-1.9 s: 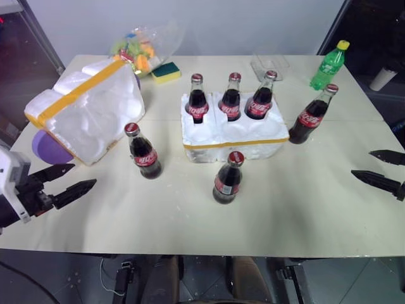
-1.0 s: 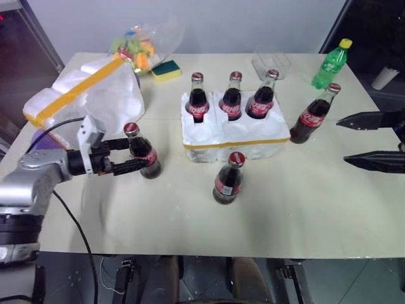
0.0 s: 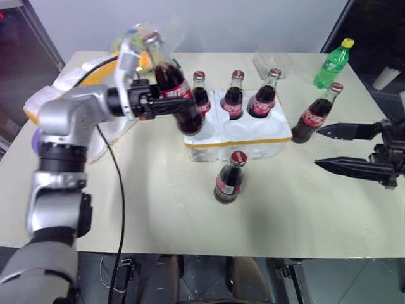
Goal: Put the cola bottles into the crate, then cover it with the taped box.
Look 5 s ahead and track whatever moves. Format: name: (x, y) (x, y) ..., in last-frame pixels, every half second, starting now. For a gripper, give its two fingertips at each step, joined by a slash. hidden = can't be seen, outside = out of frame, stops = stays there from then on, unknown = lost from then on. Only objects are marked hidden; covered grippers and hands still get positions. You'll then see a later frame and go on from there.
glass cola bottle: (175, 89) (199, 115) (201, 121) stops
glass cola bottle: (229, 180) (229, 180) (229, 180) (229, 180) (229, 180) (247, 116) (244, 112) (240, 118) stops
glass cola bottle: (313, 117) (313, 117) (313, 117) (313, 117) (313, 117) (313, 117) (313, 117) (313, 117) (313, 117) (313, 117) (316, 106)
left gripper: (184, 91)/(195, 103) (207, 117)/(212, 132) (191, 103)/(197, 127) (180, 142)/(179, 175) (186, 148)/(185, 182) (187, 141)/(189, 175) (187, 137)/(191, 170) (187, 136)/(193, 167) (190, 134)/(195, 166) (191, 130)/(198, 163) (189, 129)/(196, 161)
right gripper: (316, 131)/(314, 161) (318, 138)/(309, 165) (291, 146)/(283, 175) (250, 161)/(244, 193) (229, 166)/(221, 191) (244, 103)/(233, 125) (240, 103)/(230, 120) (278, 100)/(259, 117) (318, 103)/(297, 118) (314, 106)/(297, 118) (315, 99)/(301, 109)

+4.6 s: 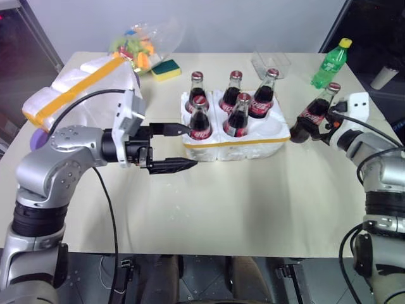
glass cola bottle: (313, 117) (314, 102) (298, 93) (272, 113) (268, 115) (267, 115) (267, 115) (267, 115) (267, 115) (270, 116) (273, 117)
white foam box with yellow tape: (86, 110) (86, 110) (86, 110) (86, 110) (86, 110) (78, 111) (78, 111) (79, 111) (80, 102) (94, 61) (148, 25)
left gripper: (192, 130)/(198, 162) (187, 129)/(195, 160) (182, 128)/(191, 157) (168, 126)/(178, 157) (104, 129)/(116, 162) outside (17, 128)/(34, 155) (40, 133)/(50, 151) (48, 135)/(54, 144) (60, 98)/(64, 103) (106, 53)/(108, 58)
right gripper: (313, 107)/(297, 118) (311, 97)/(297, 107) (292, 92)/(278, 104) (274, 111)/(262, 127) (312, 105)/(300, 130) (315, 110)/(305, 138) (315, 117)/(302, 144) (330, 115)/(312, 141) (332, 116)/(312, 140) (332, 118)/(313, 141) (336, 120)/(316, 142)

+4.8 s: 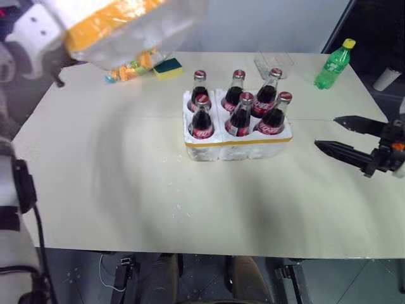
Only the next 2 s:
white foam box with yellow tape: (120, 16) (189, 38) (249, 60) (243, 79) (237, 99)
left gripper: (85, 54)/(89, 58) (136, 52)/(138, 58) (184, 56)/(184, 63) (154, 81)/(162, 98) (125, 106)/(139, 132)
right gripper: (333, 119)/(315, 142) (340, 122)/(319, 143) (343, 123)/(320, 144) (344, 124)/(322, 145) (344, 125)/(323, 146)

